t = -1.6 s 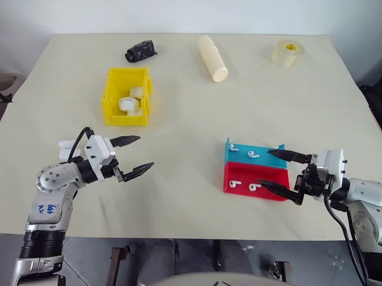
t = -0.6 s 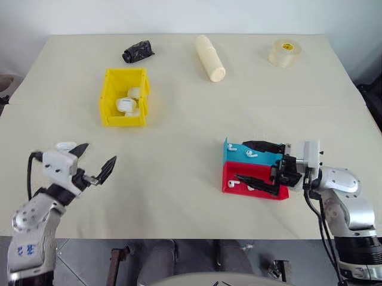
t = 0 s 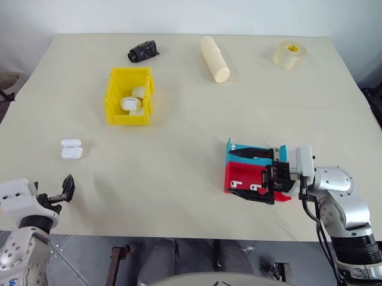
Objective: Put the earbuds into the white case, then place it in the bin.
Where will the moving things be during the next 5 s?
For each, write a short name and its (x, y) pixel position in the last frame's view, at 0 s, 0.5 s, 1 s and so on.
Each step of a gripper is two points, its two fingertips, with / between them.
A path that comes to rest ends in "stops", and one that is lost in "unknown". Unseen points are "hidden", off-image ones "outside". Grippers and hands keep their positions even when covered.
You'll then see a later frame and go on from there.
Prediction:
white earbud charging case: (72, 149) (69, 151) (68, 151) (70, 150) (69, 150) (68, 152) (81, 147) (109, 134) (177, 151) (215, 167) (221, 172)
left gripper: (36, 182)/(70, 175) (60, 166)/(79, 166) (79, 153)/(86, 159) (80, 151)/(88, 156) (78, 149)/(87, 155) (75, 150)/(84, 158) (83, 144)/(95, 154) (106, 131)/(124, 145) (174, 141)/(188, 167) (215, 152)/(224, 186) (222, 157)/(229, 191)
right gripper: (229, 152)/(226, 189) (231, 154)/(228, 191) (233, 156)/(228, 193) (232, 156)/(227, 192) (232, 156)/(226, 192) (232, 155)/(226, 191) (235, 153)/(228, 189) (245, 152)/(236, 185) (291, 166)/(278, 197) (306, 176)/(290, 205) (282, 175)/(269, 202)

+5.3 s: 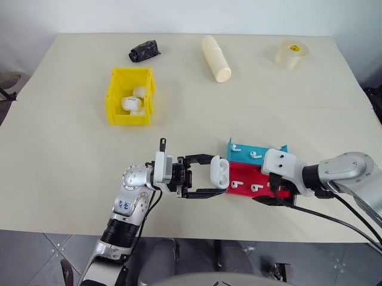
white earbud charging case: (220, 172) (221, 172) (220, 171) (220, 171) (218, 171) (221, 162) (223, 156) (223, 154) (223, 153) (223, 151) (214, 158)
white wireless earbud: (257, 188) (257, 186) (256, 186) (255, 186) (251, 170) (240, 142) (235, 137) (232, 139) (230, 142) (227, 144) (218, 151)
left gripper: (221, 157)/(227, 190) (221, 156)/(228, 189) (221, 156)/(228, 189) (221, 156)/(228, 189) (219, 156)/(226, 188) (219, 149)/(228, 180) (221, 143)/(231, 174) (221, 142)/(230, 172) (221, 142)/(229, 172) (220, 141)/(228, 171) (212, 147)/(221, 176)
right gripper: (263, 173)/(252, 198) (258, 178)/(254, 194) (255, 182)/(253, 191) (255, 184)/(253, 190) (250, 165)/(247, 174) (240, 135)/(234, 146) (235, 130)/(228, 139) (232, 131)/(222, 146) (228, 133)/(216, 155) (225, 133)/(209, 167) (259, 136)/(245, 168)

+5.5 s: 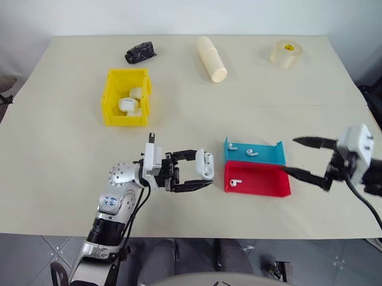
white earbud charging case: (205, 164) (212, 166) (214, 165) (214, 165) (213, 165) (213, 156) (217, 144) (220, 140) (214, 145) (207, 151) (200, 157)
white wireless earbud: (208, 159) (216, 160) (218, 159) (217, 159) (216, 159) (217, 150) (220, 138) (223, 134) (217, 139) (210, 146) (202, 152)
white wireless earbud: (252, 153) (255, 154) (254, 153) (253, 152) (252, 150) (249, 138) (235, 129) (226, 134) (218, 143) (210, 153) (202, 162)
left gripper: (204, 153)/(214, 181) (211, 154)/(221, 183) (213, 153)/(223, 182) (212, 153)/(223, 182) (211, 153)/(222, 182) (211, 146)/(222, 174) (215, 135)/(227, 161) (218, 132)/(230, 157) (213, 136)/(223, 160) (207, 142)/(213, 165) (201, 147)/(204, 169)
right gripper: (292, 139)/(281, 169) (261, 134)/(255, 159) (252, 140)/(251, 157) (250, 143)/(250, 155) (248, 145)/(248, 153) (245, 134)/(244, 142) (234, 123)/(231, 130) (228, 129)/(224, 136) (222, 137)/(219, 143) (216, 145)/(214, 149) (209, 153)/(209, 155)

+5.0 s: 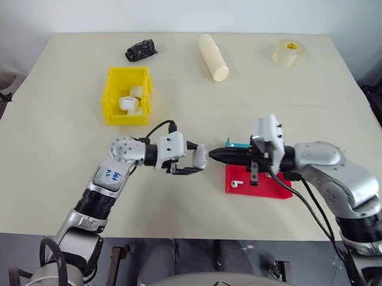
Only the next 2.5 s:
white earbud charging case: (200, 157) (174, 141) (136, 119) (97, 91) (113, 90) (119, 91)
white wireless earbud: (202, 152) (174, 137) (134, 116) (93, 89) (110, 88) (120, 88)
white wireless earbud: (202, 162) (176, 145) (139, 121) (101, 91) (117, 91) (117, 94)
left gripper: (201, 147)/(204, 169) (171, 134)/(180, 151) (130, 115)/(146, 125) (89, 91)/(112, 92) (105, 92)/(128, 99) (116, 111)/(136, 129)
right gripper: (209, 153)/(209, 155) (220, 147)/(214, 158) (239, 137)/(229, 160) (258, 130)/(243, 160) (256, 131)/(240, 160) (258, 135)/(241, 163)

